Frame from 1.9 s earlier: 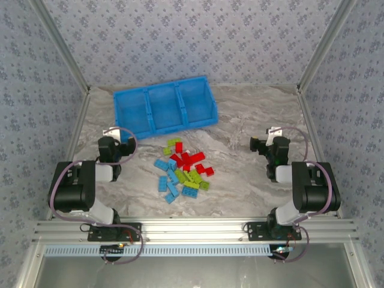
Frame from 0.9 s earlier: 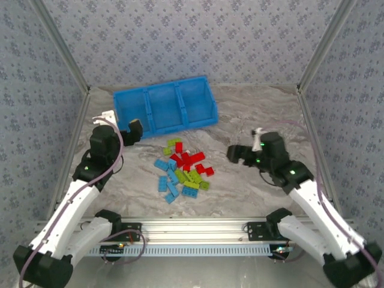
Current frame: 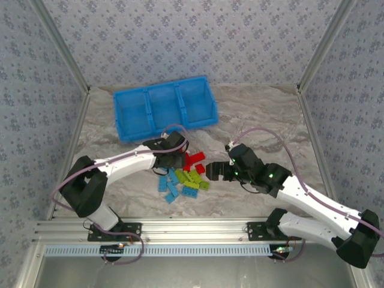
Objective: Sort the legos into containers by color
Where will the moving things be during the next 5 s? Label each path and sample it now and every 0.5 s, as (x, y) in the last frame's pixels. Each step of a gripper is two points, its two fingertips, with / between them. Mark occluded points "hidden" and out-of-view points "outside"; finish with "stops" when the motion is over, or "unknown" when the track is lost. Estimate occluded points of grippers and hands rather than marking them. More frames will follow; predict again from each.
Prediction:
robot's left gripper: (167, 161)/(180, 161) (168, 162)/(175, 163) (140, 119)/(146, 117) (123, 112)/(132, 108) (136, 114)/(148, 110) (149, 162)/(168, 160) (152, 166)/(169, 165) (153, 162)/(165, 161) (130, 114)/(142, 109) (128, 109)/(141, 103) (129, 109)/(145, 102)
robot's right gripper: (208, 169)/(229, 168) (209, 169)/(229, 168) (208, 168)/(228, 168) (210, 169)/(230, 169) (208, 167)/(228, 168) (205, 168)/(225, 168) (208, 166)/(228, 167) (201, 171)/(220, 169) (202, 168)/(221, 167) (210, 170)/(229, 169) (202, 164)/(222, 162)

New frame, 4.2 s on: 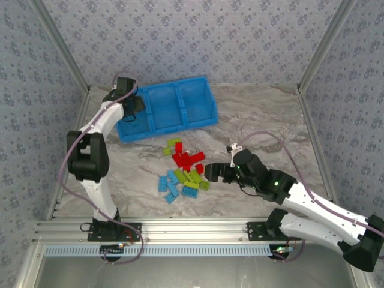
blue lego brick: (133, 121) (134, 123) (136, 126) hidden (137, 127) (137, 127) (137, 127) (137, 127) (137, 127) hidden hidden
red lego brick: (179, 147) (179, 147) (179, 147) (179, 147) (178, 147) (180, 148) hidden hidden (192, 117) (198, 116) (200, 116)
robot's left gripper: (129, 111)/(139, 105) (129, 111)/(143, 104) (128, 114)/(144, 107) (145, 122)/(164, 129) (150, 150)/(168, 164) (148, 153)/(166, 166) (146, 153)/(164, 167) (150, 152)/(166, 167) (147, 150)/(165, 164) (141, 151)/(162, 151) (155, 154)/(174, 147)
robot's right gripper: (206, 169)/(225, 168) (209, 170)/(228, 169) (201, 165)/(221, 163) (187, 146)/(206, 144) (176, 145)/(190, 144) (178, 144)/(192, 144) (178, 147)/(186, 147) (196, 116)/(202, 115) (191, 109)/(202, 108) (198, 106)/(211, 105) (197, 157)/(213, 148)

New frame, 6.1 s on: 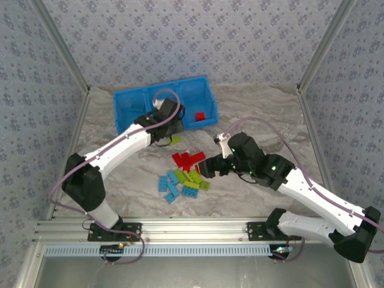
green lego brick: (174, 140) (174, 140) (174, 140) hidden hidden hidden hidden hidden (165, 119) stops
robot's left gripper: (170, 125)/(176, 124) (167, 107)/(174, 105) (165, 109)/(175, 106) (149, 139)/(162, 142) (139, 157)/(160, 168) (141, 158)/(161, 171) (139, 158)/(160, 170) (132, 155)/(154, 166) (133, 155)/(155, 165) (132, 154)/(154, 165) (144, 161)/(165, 163)
robot's right gripper: (200, 165)/(217, 157) (203, 162)/(220, 155) (203, 161)/(222, 154) (183, 157)/(202, 151) (169, 144)/(187, 139) (170, 141)/(183, 137) (177, 145)/(188, 142) (161, 103)/(173, 100) (158, 109)/(175, 104) (163, 117)/(181, 108) (198, 124)/(220, 113)

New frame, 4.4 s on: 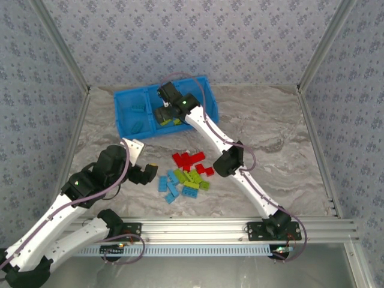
blue lego brick: (163, 184) (163, 184) (163, 184) (163, 184) hidden hidden hidden hidden (142, 114) stops
robot's left gripper: (132, 154)/(154, 165) (140, 159)/(162, 164) (152, 173)/(162, 173) (158, 184)/(168, 184) (157, 169)/(163, 169) (130, 113)/(136, 111) (132, 109)/(140, 105) (151, 118)/(161, 118) (162, 163)/(174, 176) (161, 163)/(176, 181) (154, 159)/(169, 177)
robot's right gripper: (161, 115)/(178, 108) (187, 120)/(208, 108) (212, 165)/(232, 158) (209, 164)/(229, 159) (203, 164)/(221, 160) (205, 162)/(223, 158) (207, 164)/(226, 161) (203, 166)/(222, 163) (208, 173)/(224, 171) (209, 173)/(217, 172) (209, 146)/(215, 145)

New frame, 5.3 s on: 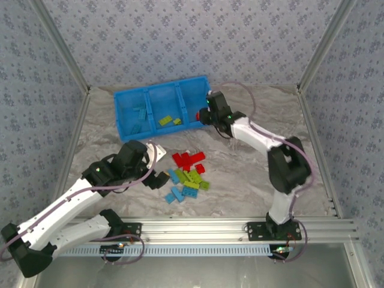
blue lego brick: (173, 176) (173, 176) (173, 176) (173, 176) (173, 177) (172, 178) hidden hidden hidden hidden (140, 122)
robot's left gripper: (150, 157)/(166, 174) (148, 156)/(165, 172) (151, 156)/(171, 165) (158, 170)/(175, 164) (166, 175)/(173, 171) (168, 173)/(171, 172) (139, 119)/(141, 119) (130, 111)/(134, 110) (127, 111)/(135, 109) (144, 137)/(155, 141) (144, 159)/(159, 167)
robot's right gripper: (203, 114)/(209, 114) (194, 111)/(203, 111) (210, 115)/(223, 114) (214, 164)/(231, 160) (212, 165)/(230, 160) (208, 166)/(226, 161) (208, 163)/(225, 159) (211, 163)/(229, 159) (210, 164)/(228, 160) (195, 167)/(213, 161) (171, 159)/(184, 150)

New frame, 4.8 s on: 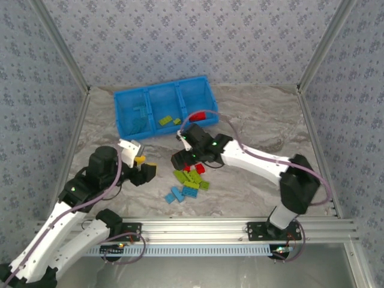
red lego brick: hidden (178, 160) (184, 152) (191, 140) hidden (190, 104) stops
robot's left gripper: (146, 158)/(157, 165) (140, 161)/(158, 171) (141, 161)/(159, 172) (139, 160)/(157, 170) (139, 159)/(157, 169) (139, 159)/(157, 169) (153, 171)/(171, 176) (163, 195)/(178, 199) (171, 192)/(182, 196) (166, 197)/(177, 203) (168, 197)/(173, 200)
robot's right gripper: (176, 162)/(192, 154) (169, 158)/(179, 149) (175, 158)/(179, 154) (196, 111)/(202, 109) (190, 103)/(198, 101) (195, 107)/(207, 103) (199, 154)/(217, 145) (206, 167)/(224, 161) (205, 167)/(223, 161) (204, 169)/(221, 163) (198, 183)/(214, 175)

